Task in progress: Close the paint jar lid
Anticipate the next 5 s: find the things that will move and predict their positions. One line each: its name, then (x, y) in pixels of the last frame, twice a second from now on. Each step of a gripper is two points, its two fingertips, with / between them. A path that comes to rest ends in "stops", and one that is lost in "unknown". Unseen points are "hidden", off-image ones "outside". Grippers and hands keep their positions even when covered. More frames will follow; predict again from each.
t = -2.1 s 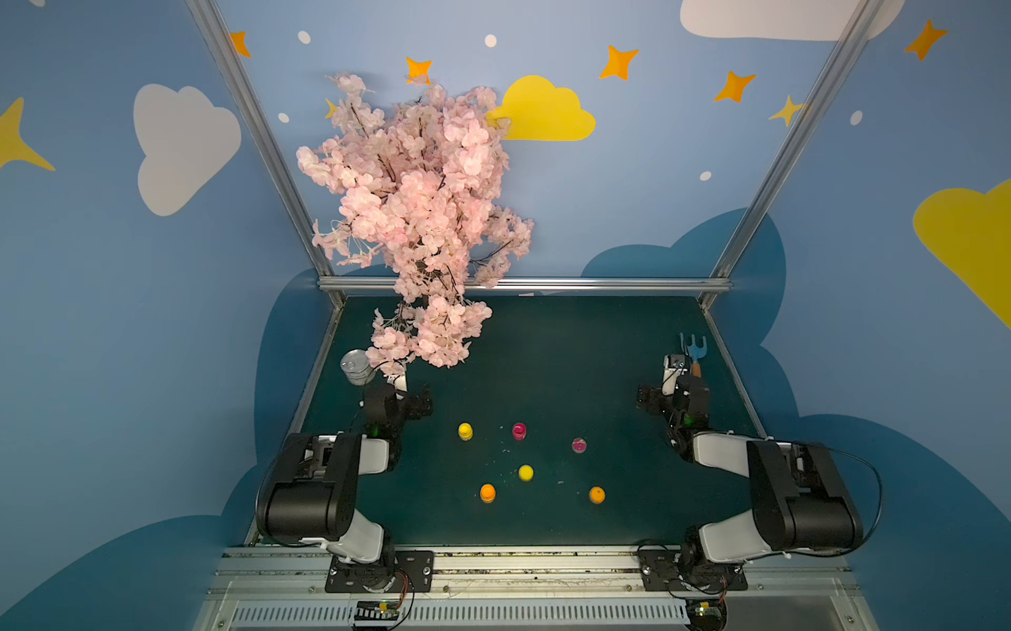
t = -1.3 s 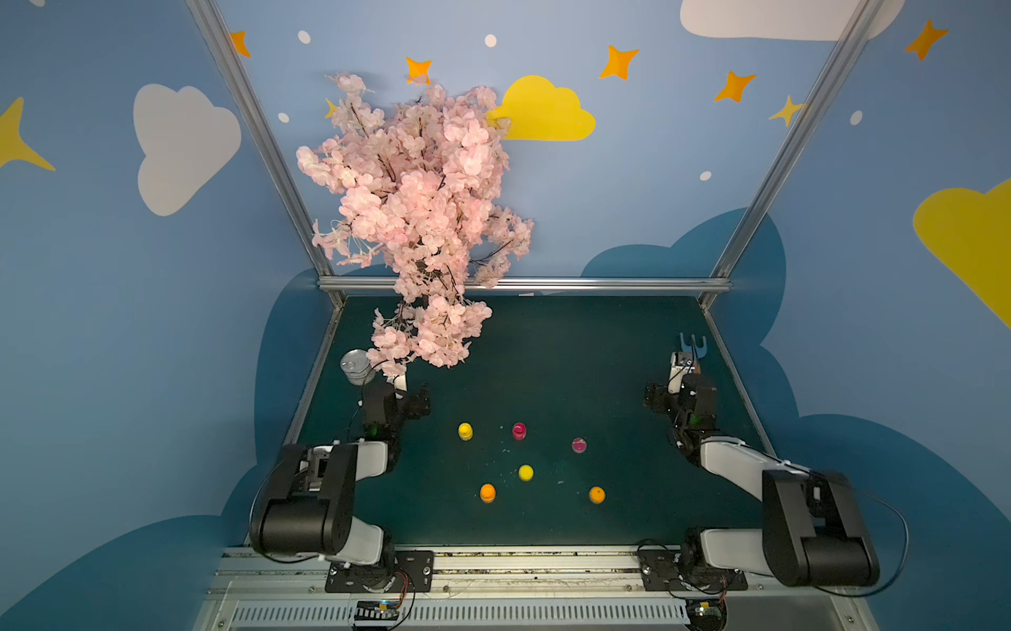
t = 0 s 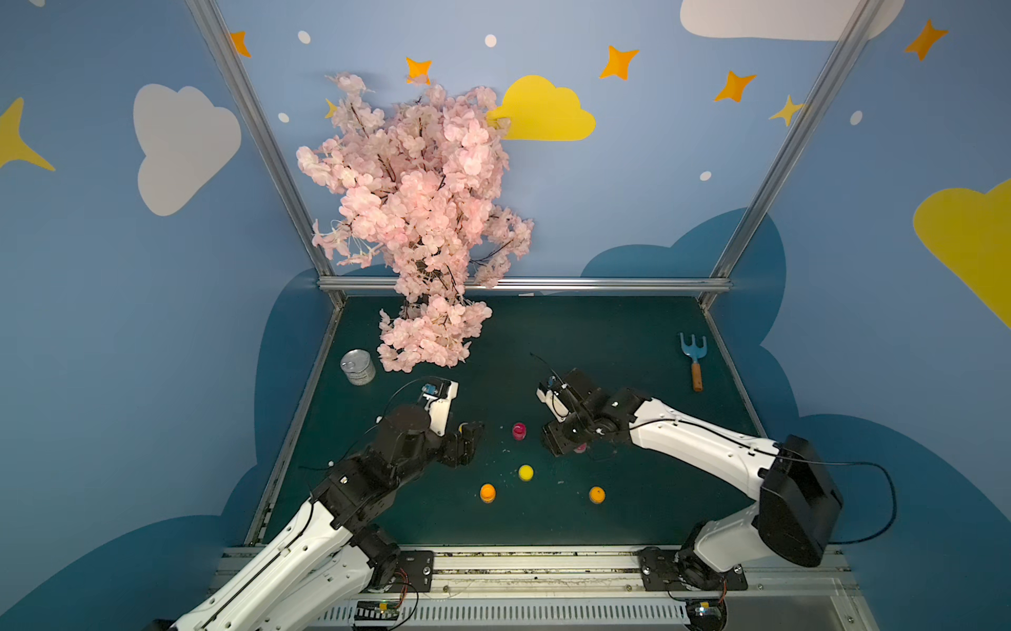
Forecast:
magenta paint jar: (520, 431) hidden hidden hidden hidden hidden (556, 416) (557, 410) (555, 404) stops
left gripper: (479, 426)/(475, 450) (471, 423)/(475, 439) (461, 417)/(480, 435) (458, 415)/(483, 435) (458, 415)/(484, 435) (464, 412)/(491, 433) (495, 411)/(517, 428) (526, 417)/(542, 430) (535, 407)/(549, 418) (538, 400)/(552, 413) (539, 398)/(553, 410)
right gripper: (543, 429)/(554, 453) (519, 426)/(533, 448) (508, 423)/(523, 444) (508, 425)/(522, 442) (510, 427)/(520, 441) (522, 423)/(532, 436) (546, 412)/(556, 426) (555, 401)/(563, 419) (555, 395)/(561, 414) stops

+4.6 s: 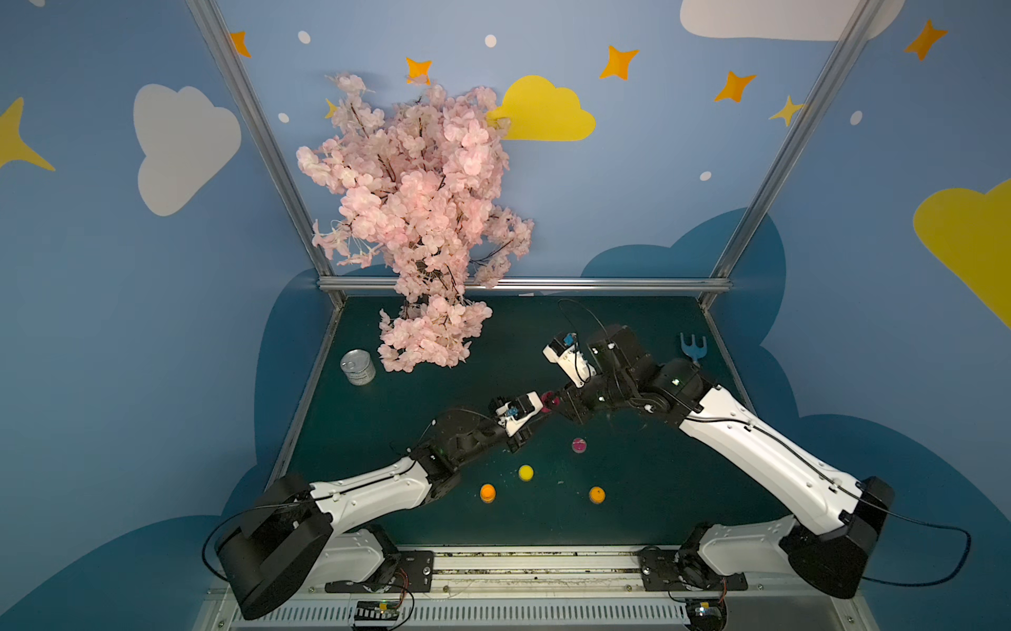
magenta paint jar: (551, 401) (551, 399) (550, 398) (548, 396) (548, 396) (548, 394) (548, 393) (544, 394) (524, 398) (502, 414) (502, 421)
left gripper: (539, 399)/(553, 412) (539, 398)/(553, 410) (539, 396)/(553, 407) (537, 393)/(551, 404) (537, 393)/(551, 404) (539, 393)/(551, 402) (540, 391)/(551, 401) (536, 391)/(548, 402) (516, 395)/(527, 406) (494, 410)/(506, 423) (494, 416)/(506, 431)
right gripper: (553, 391)/(558, 410) (553, 390)/(558, 409) (551, 388)/(556, 407) (551, 386)/(556, 405) (551, 386)/(556, 405) (551, 385)/(556, 404) (550, 386)/(555, 403) (550, 391)/(561, 410) (578, 409)/(594, 428) (583, 430)/(596, 451) (569, 434)/(583, 453)

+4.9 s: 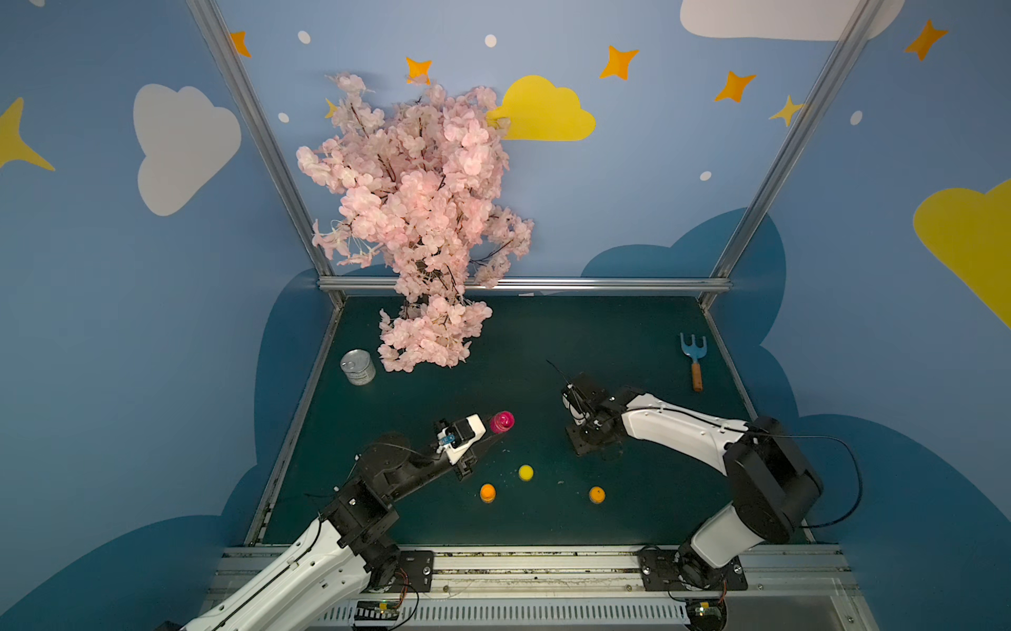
magenta paint jar: (502, 421) (502, 421) (502, 421) (512, 424) (525, 422) (539, 410) stops
translucent pink jar lid: hidden hidden hidden hidden (570, 412) (564, 410) (554, 405) stops
left gripper: (494, 416)/(506, 431) (494, 416)/(506, 431) (494, 416)/(506, 431) (505, 418)/(515, 433) (518, 417)/(528, 431) (533, 406)/(541, 421) stops
right gripper: (569, 434)/(583, 453) (570, 437)/(581, 453) (571, 438)/(581, 452) (571, 421)/(579, 434) (567, 408)/(573, 421) (561, 405)/(564, 418) (552, 400)/(555, 413) stops

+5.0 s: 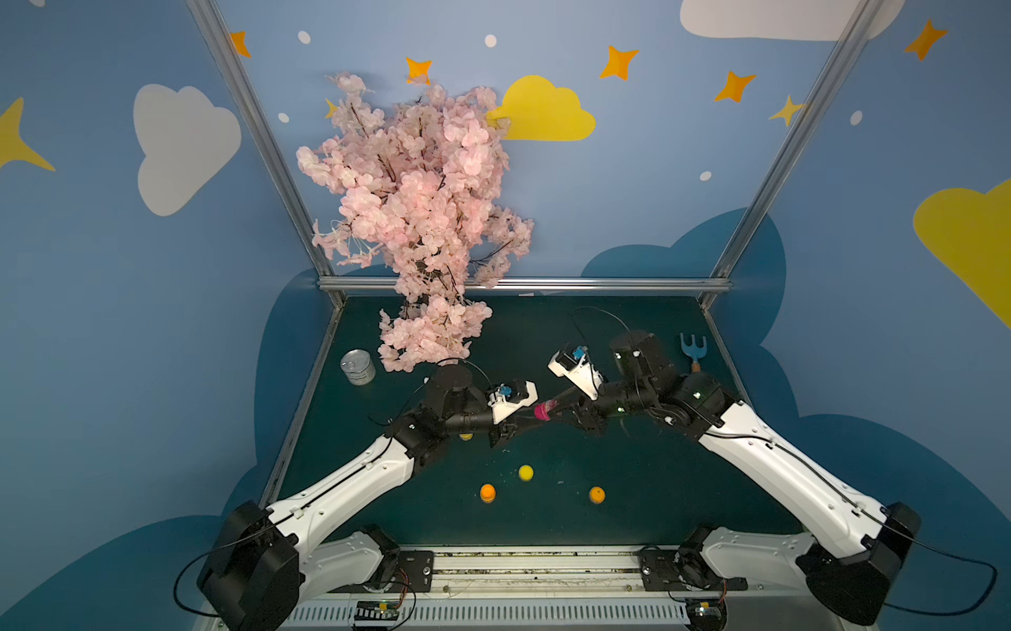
magenta paint jar: (543, 410) (542, 409) (539, 415) (536, 404) (539, 388) (534, 385) (529, 382) (525, 379) (534, 401) stops
translucent pink jar lid: (550, 407) (548, 405) (545, 412) (542, 399) (542, 385) (537, 382) (532, 379) (528, 375) (537, 398) stops
left gripper: (540, 405)/(545, 420) (539, 404)/(543, 418) (536, 409)/(540, 424) (531, 399)/(539, 413) (532, 383)/(542, 394) (528, 381)/(537, 392) (523, 378)/(532, 390) (518, 375)/(528, 388) (528, 396)/(536, 412) stops
right gripper: (547, 402)/(551, 415) (545, 401)/(550, 413) (542, 407)/(548, 420) (539, 394)/(543, 407) (537, 380)/(543, 394) (539, 381)/(544, 395) (540, 382)/(546, 396) (542, 383)/(547, 398) (550, 374)/(548, 396) (540, 379)/(540, 398) (536, 385)/(537, 401)

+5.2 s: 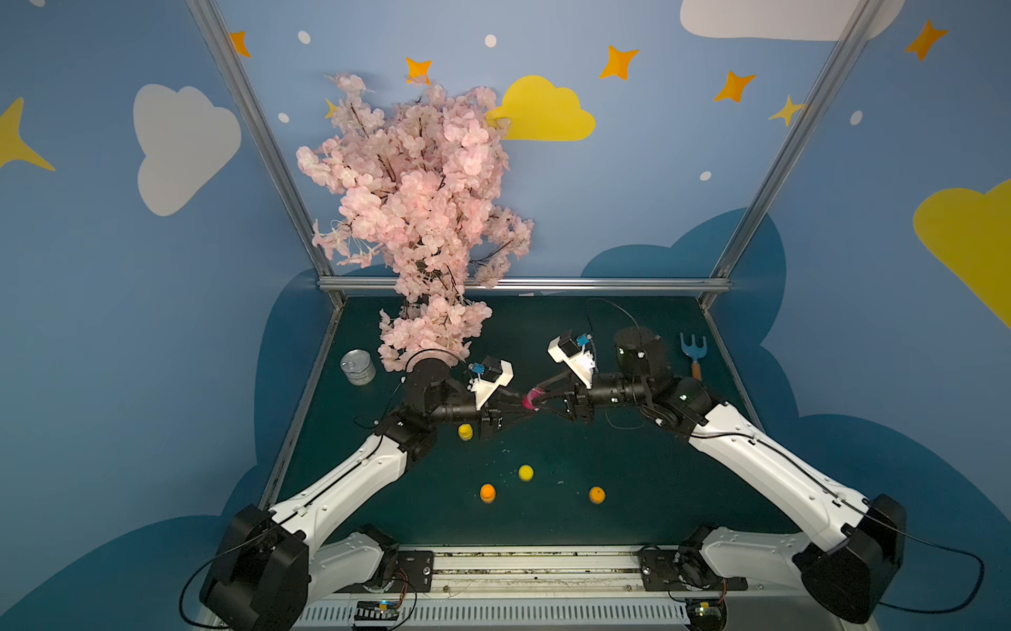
magenta paint jar: (532, 399) (531, 394) (529, 389) (529, 386) (535, 390) (532, 395) (531, 392) (529, 385) (528, 379) (527, 374) (527, 369)
translucent pink jar lid: (536, 396) (534, 391) (533, 387) (534, 384) (540, 386) (536, 389) (534, 387) (533, 382) (531, 377) (531, 372) (530, 367)
left gripper: (526, 394)/(534, 410) (524, 377)/(532, 390) (523, 359)/(531, 370) (521, 354)/(529, 363) (522, 388)/(532, 401) (529, 389)/(538, 402) (526, 387)/(535, 401) (525, 382)/(535, 396) (525, 377)/(534, 391) (524, 372)/(533, 386) (522, 367)/(532, 379)
right gripper: (534, 388)/(536, 402) (533, 384)/(534, 398) (532, 379)/(532, 394) (532, 376)/(532, 392) (536, 379)/(538, 393) (533, 381)/(537, 396) (531, 379)/(535, 393) (531, 373)/(533, 388) (531, 368)/(532, 383) (531, 363)/(530, 378) (530, 359)/(529, 374)

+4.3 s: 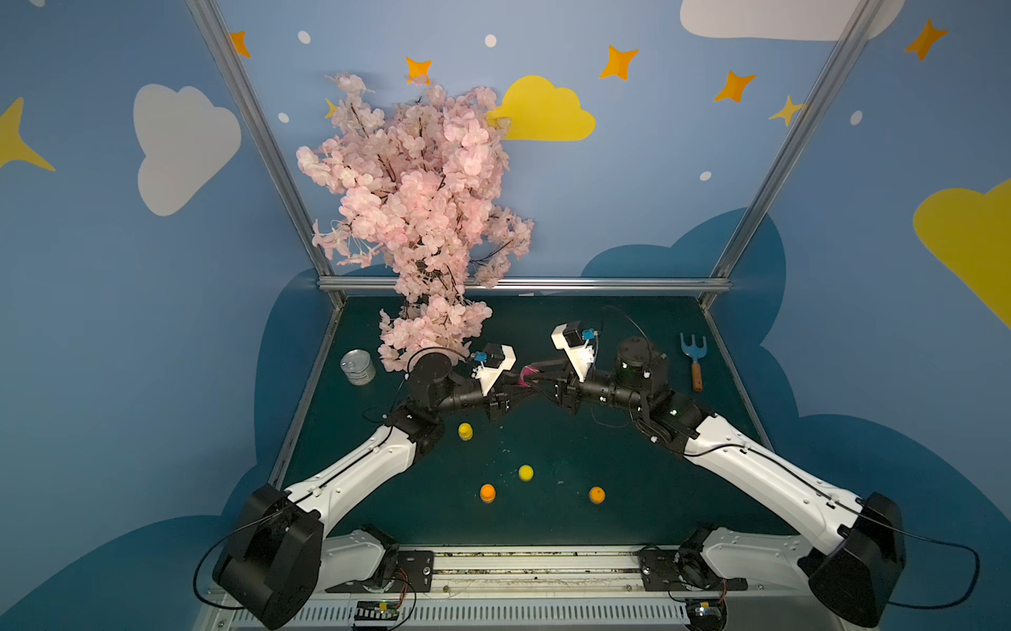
magenta paint jar: (528, 375) (527, 371) (527, 366) (526, 361) (518, 374) (524, 397) (528, 398) (526, 398) (523, 390) (522, 374) (523, 362)
translucent pink jar lid: (531, 374) (530, 369) (530, 363) (529, 358) (521, 371) (526, 395) (529, 394) (529, 394) (526, 386) (523, 371) (525, 360)
left gripper: (525, 374)/(534, 388) (523, 369)/(533, 382) (521, 363)/(532, 375) (520, 358)/(531, 369) (513, 373)/(524, 386) (519, 393)/(529, 410) (521, 394)/(531, 412) (521, 396)/(531, 412) (518, 388)/(529, 404) (517, 371)/(528, 384) (517, 359)/(529, 370)
right gripper: (531, 364)/(531, 380) (530, 360)/(530, 375) (530, 356)/(529, 371) (529, 352)/(528, 366) (565, 361)/(553, 378) (547, 372)/(544, 395) (523, 385)/(528, 409) (523, 386)/(528, 402) (520, 377)/(525, 394) (521, 363)/(523, 379) (524, 351)/(524, 367)

